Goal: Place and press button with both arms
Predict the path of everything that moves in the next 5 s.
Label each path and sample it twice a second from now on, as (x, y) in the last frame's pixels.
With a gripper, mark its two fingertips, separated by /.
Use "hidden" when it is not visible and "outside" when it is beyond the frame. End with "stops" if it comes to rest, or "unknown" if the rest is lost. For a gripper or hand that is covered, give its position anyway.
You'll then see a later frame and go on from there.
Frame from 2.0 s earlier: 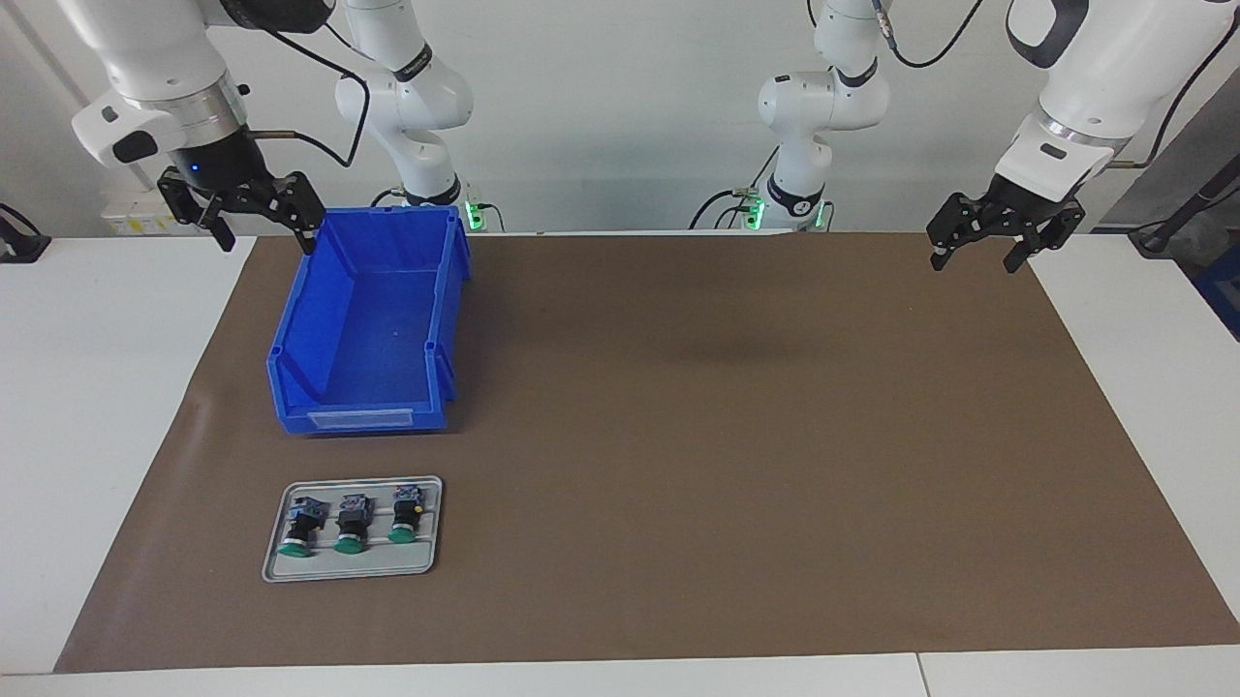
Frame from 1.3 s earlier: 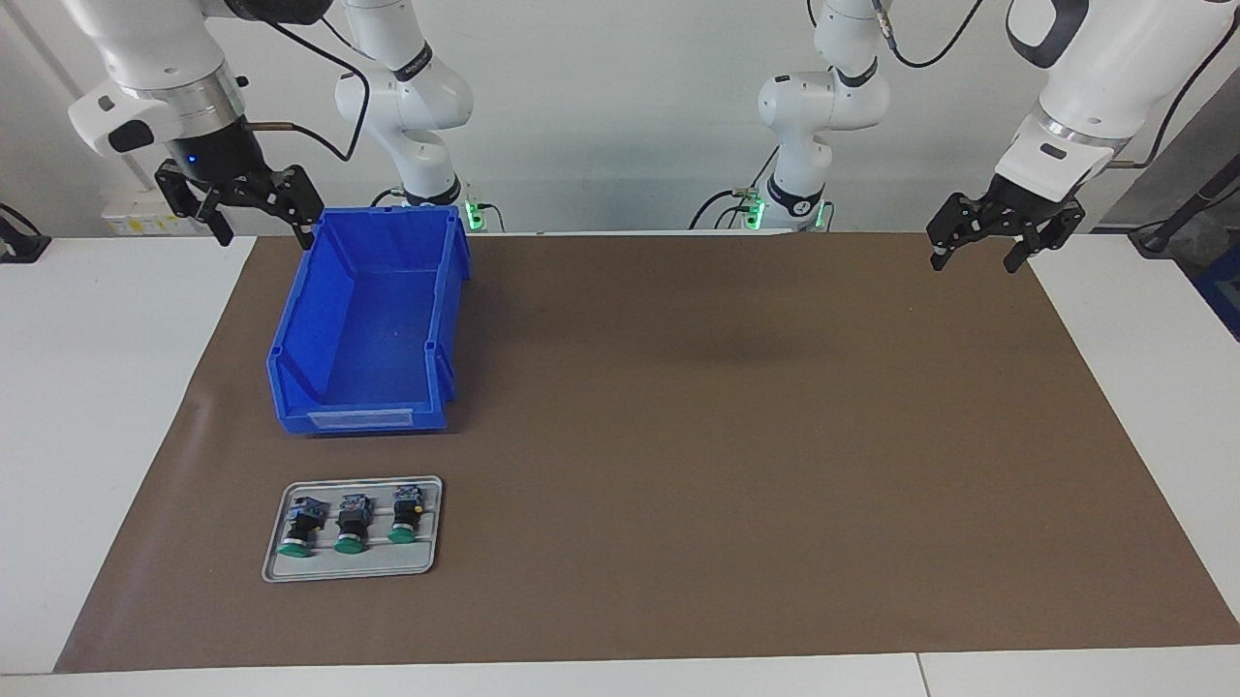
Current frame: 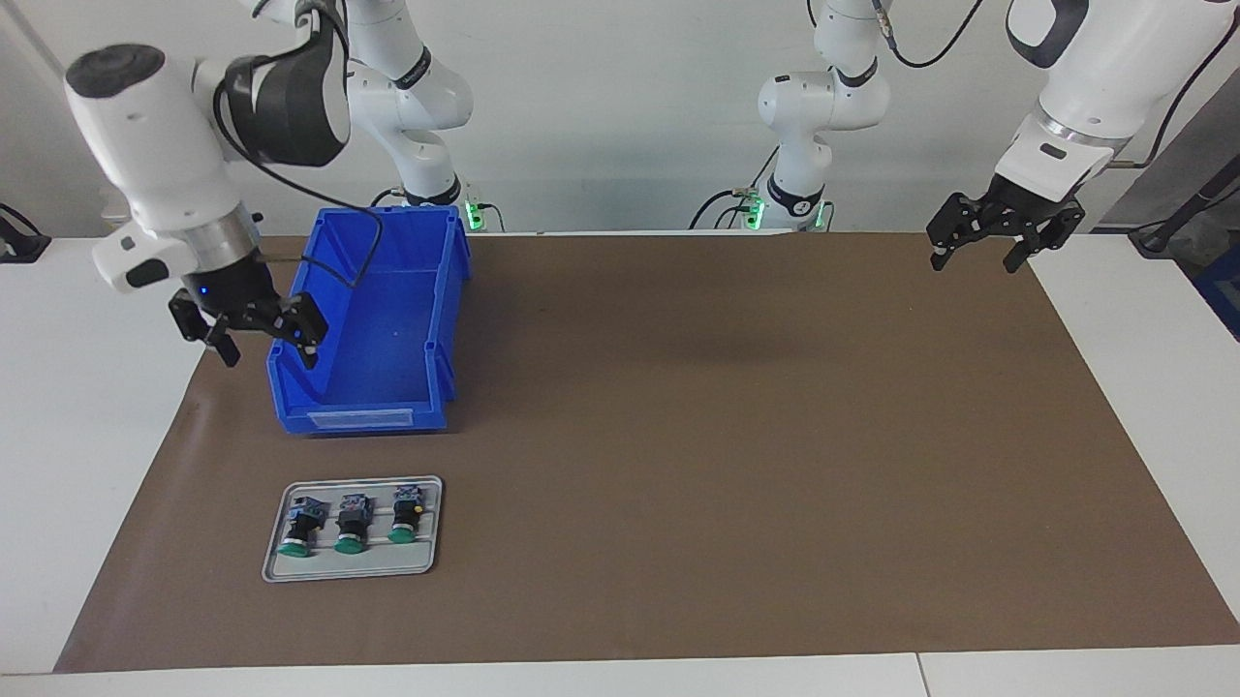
green push button: (353, 523) (353, 523) (353, 523) (356, 523) (331, 516) (421, 494) (556, 435) (670, 385) stops
robot's left gripper: (942, 263)/(1011, 264) (942, 263)/(1011, 264) (942, 263)/(1011, 264) (942, 263)/(1011, 264) (942, 263)/(1011, 264) (942, 263)/(1011, 264) (942, 263)/(1011, 264) (942, 263)/(1011, 264) (940, 263)/(1009, 264) (940, 274)/(1011, 277) (889, 266)/(955, 292)
robot's right gripper: (250, 425)/(321, 427) (298, 512)/(362, 512) (319, 525)/(378, 523) (342, 526)/(368, 524) (319, 516)/(347, 517) (420, 478)/(439, 494) (581, 422)/(587, 443) (681, 377)/(682, 394) (680, 375)/(682, 393) (669, 372)/(676, 407) (578, 388)/(601, 427)

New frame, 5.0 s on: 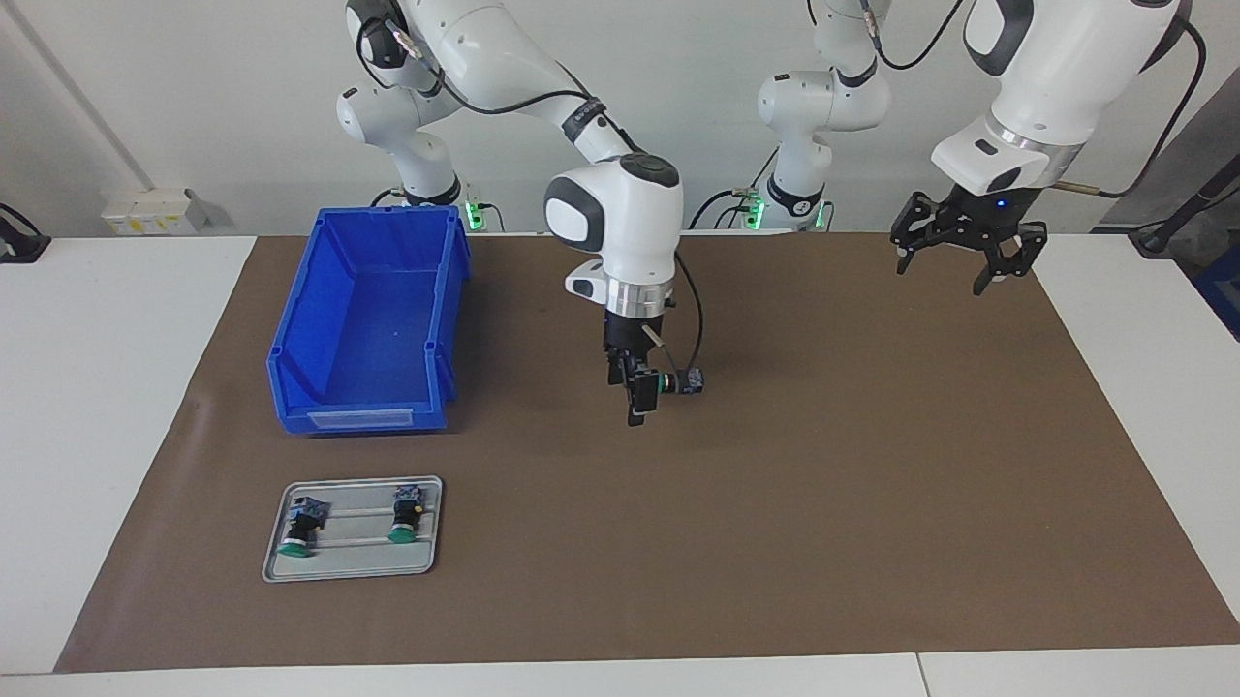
green push button: (678, 381) (678, 381) (678, 381) (678, 381) (678, 381) (678, 381) (680, 386) (710, 396) (729, 402) (735, 402) (725, 389)
robot's left gripper: (890, 266)/(957, 291) (825, 281)/(860, 316) (762, 299)/(783, 335) (714, 338)/(730, 373) (674, 363)/(689, 397) (656, 374)/(669, 404) (660, 384)/(668, 401) (701, 395)/(714, 413) (724, 404)/(738, 423) (714, 394)/(728, 414) (697, 369)/(708, 389)
robot's right gripper: (580, 388)/(603, 427) (417, 389)/(465, 420) (304, 324)/(370, 343) (263, 249)/(334, 263) (268, 255)/(341, 263) (256, 239)/(330, 246) stops

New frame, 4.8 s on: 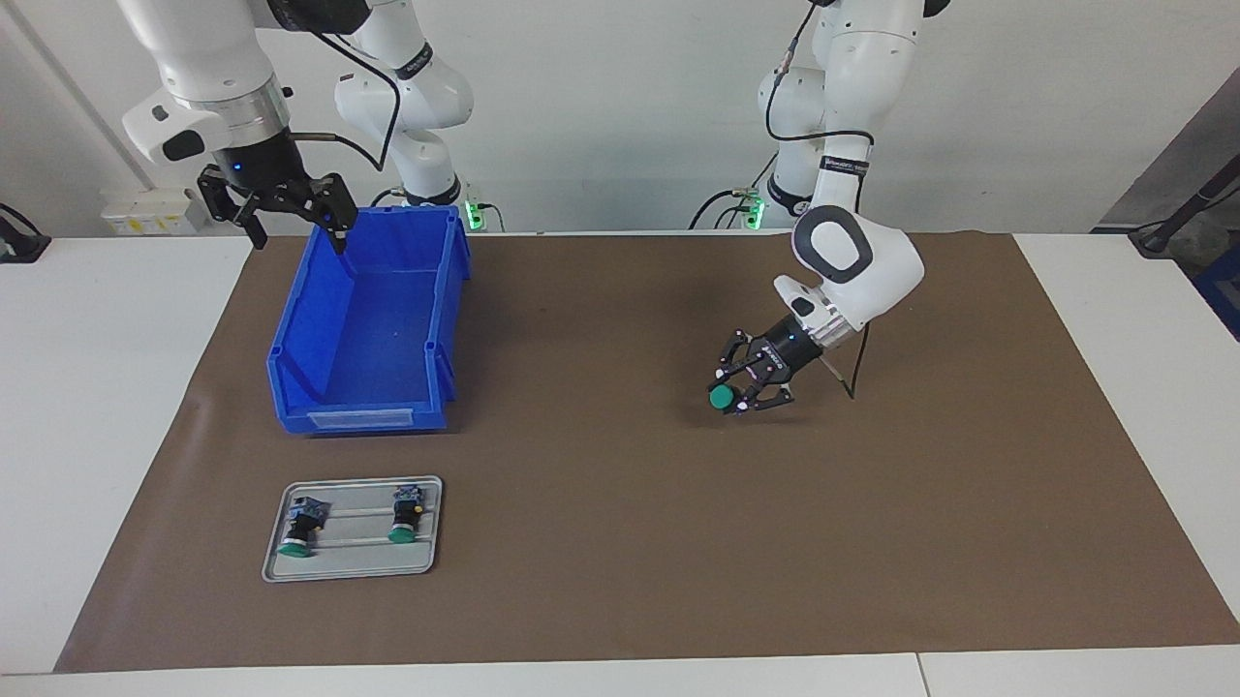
green push button: (730, 399) (720, 378) (721, 366) stops
robot's left gripper: (698, 382)/(711, 401) (702, 360)/(712, 380) (710, 352)/(721, 371) (710, 351)/(720, 370) (710, 347)/(727, 376) (718, 344)/(740, 381) (761, 342)/(783, 381) (779, 324)/(804, 363) (768, 341)/(773, 347) (736, 350)/(736, 350) (730, 350)/(730, 350)
robot's right gripper: (264, 243)/(338, 249) (264, 244)/(338, 249) (265, 244)/(338, 250) (265, 245)/(338, 250) (265, 245)/(338, 250) (266, 245)/(339, 251) (293, 247)/(366, 251) (365, 241)/(436, 244) (362, 242)/(434, 245) (365, 243)/(436, 246) (403, 247)/(471, 244)

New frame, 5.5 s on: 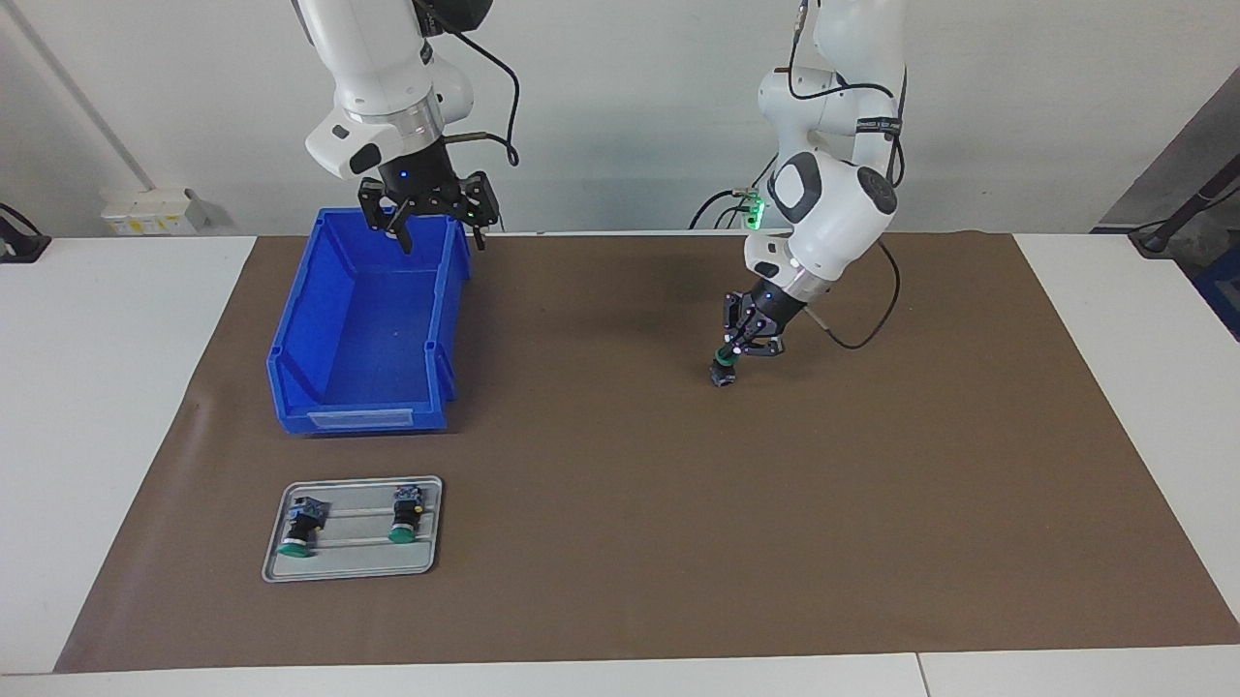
green push button: (725, 366) (725, 366) (725, 366) (725, 366) (725, 366) (725, 366) (725, 366) (725, 366) (725, 365) (723, 364) (660, 364)
robot's left gripper: (725, 356)/(726, 356) (724, 358)/(725, 358) (753, 357)/(753, 357) (848, 352)/(848, 352) (895, 333)/(896, 333) (908, 292)/(958, 295) (920, 252)/(990, 254) stops
robot's right gripper: (411, 249)/(479, 246) (428, 254)/(496, 250) (483, 262)/(548, 258) (610, 283)/(670, 275) (684, 339)/(738, 327) (701, 365)/(751, 354) (706, 368)/(752, 358) (710, 372)/(745, 364) (711, 373)/(743, 366) (718, 372)/(738, 367) (686, 373)/(709, 371)

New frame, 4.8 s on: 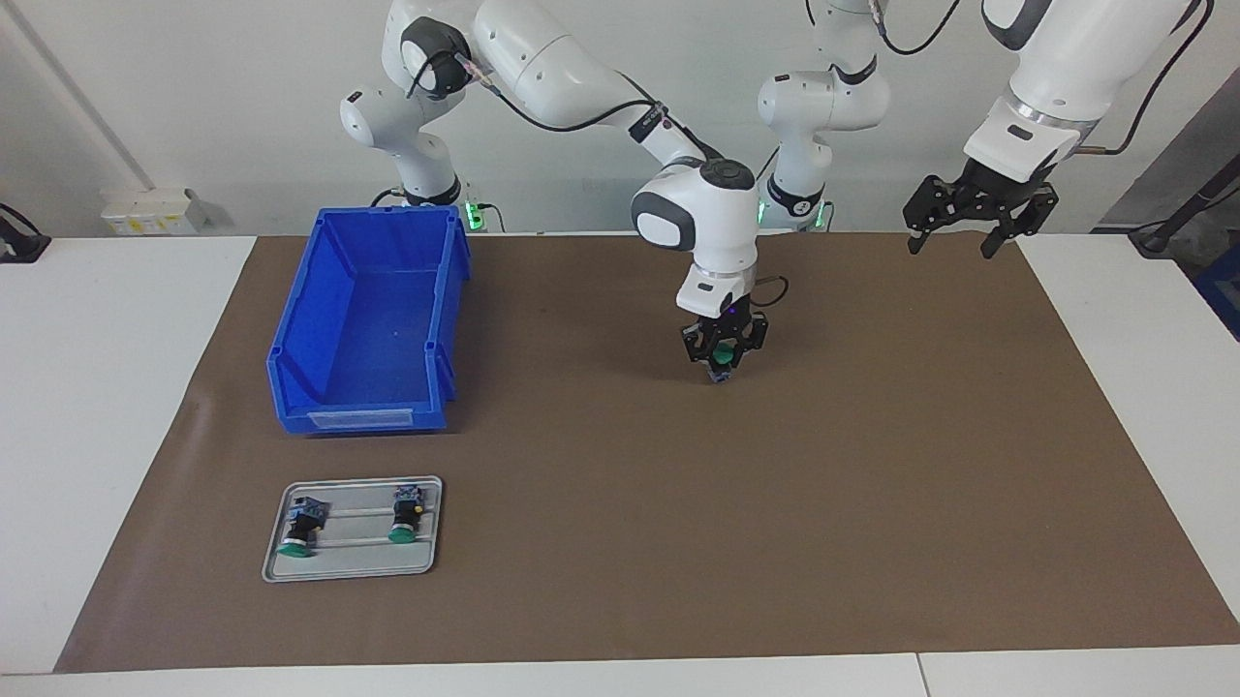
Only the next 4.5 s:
green push button: (721, 364) (595, 364) (470, 364) (365, 364) (377, 364) stops
robot's right gripper: (713, 373)/(733, 369) (596, 370)/(622, 370) (381, 368)/(408, 367) (354, 370)/(377, 370) (365, 369)/(386, 369) (363, 370)/(384, 370) (332, 365)/(386, 364) (281, 303)/(345, 307) (221, 241)/(295, 247) (240, 254)/(314, 259)

